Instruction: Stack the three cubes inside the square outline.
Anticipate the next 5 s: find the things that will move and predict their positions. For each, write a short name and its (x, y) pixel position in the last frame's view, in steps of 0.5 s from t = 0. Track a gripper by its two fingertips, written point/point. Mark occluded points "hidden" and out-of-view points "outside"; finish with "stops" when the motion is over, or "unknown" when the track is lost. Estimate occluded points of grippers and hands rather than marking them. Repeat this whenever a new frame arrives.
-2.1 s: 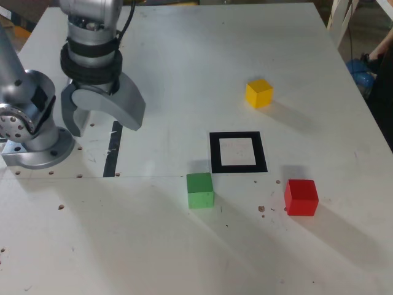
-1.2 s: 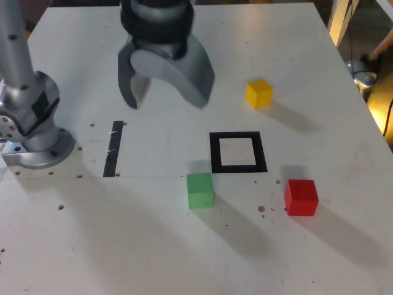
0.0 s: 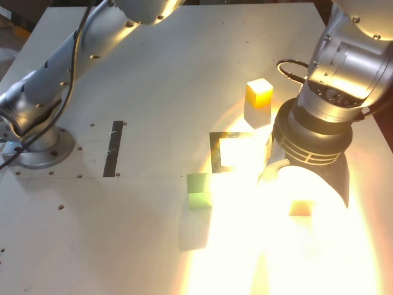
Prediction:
red cube: (301, 197) (301, 197) (301, 198) (287, 178) (262, 148) (238, 135) (237, 137) (237, 140) stops
robot gripper: (260, 195)/(343, 206) (271, 201)/(341, 208) (274, 207)/(330, 213) (263, 187)/(311, 194) (240, 156)/(284, 162) (219, 145)/(258, 148) (218, 148)/(257, 150) (218, 151)/(261, 152) (215, 124)/(266, 123) (215, 91)/(272, 86) (226, 95)/(277, 86)

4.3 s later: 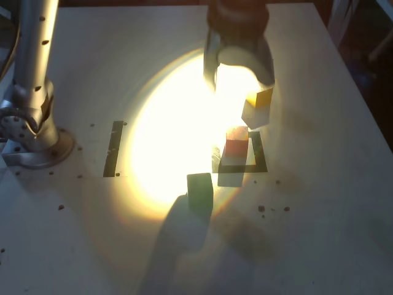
yellow cube: (259, 93) (259, 93) (259, 93) (259, 93) (261, 93) (262, 90) (249, 74) (232, 117) (234, 119) (236, 122) (238, 124)
robot gripper: (212, 90)/(270, 86) (223, 94)/(276, 86) (233, 98)/(281, 86) (244, 101)/(286, 85) (247, 103)/(281, 89) (248, 101)/(278, 87) (228, 85)/(271, 87) (212, 126)/(251, 128) (214, 129)/(255, 131) (216, 132)/(258, 134) (204, 130)/(252, 129)

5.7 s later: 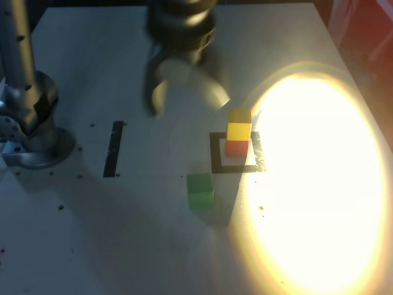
green cube: (200, 191) (200, 191) (200, 191) (200, 191) (200, 191) (201, 193) (209, 140) (210, 86) (226, 90) (236, 100) (238, 102)
robot gripper: (156, 115)/(223, 107) (154, 157)/(224, 147) (170, 190)/(240, 178) (174, 200)/(238, 188) (178, 202)/(231, 195) (180, 204)/(226, 200) (188, 150)/(232, 148) (190, 97)/(233, 95) (205, 99)/(247, 98) (216, 108)/(257, 108) (218, 110)/(259, 109)

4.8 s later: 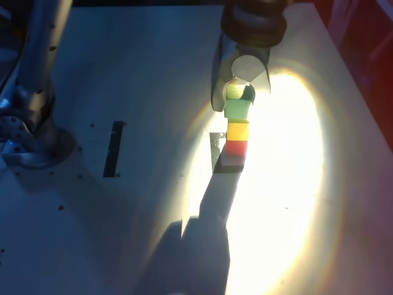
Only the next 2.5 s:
robot gripper: (218, 110)/(259, 109) (218, 110)/(259, 109) (219, 111)/(268, 106) (211, 101)/(276, 91) (150, 91)/(216, 79) (99, 107)/(159, 92)

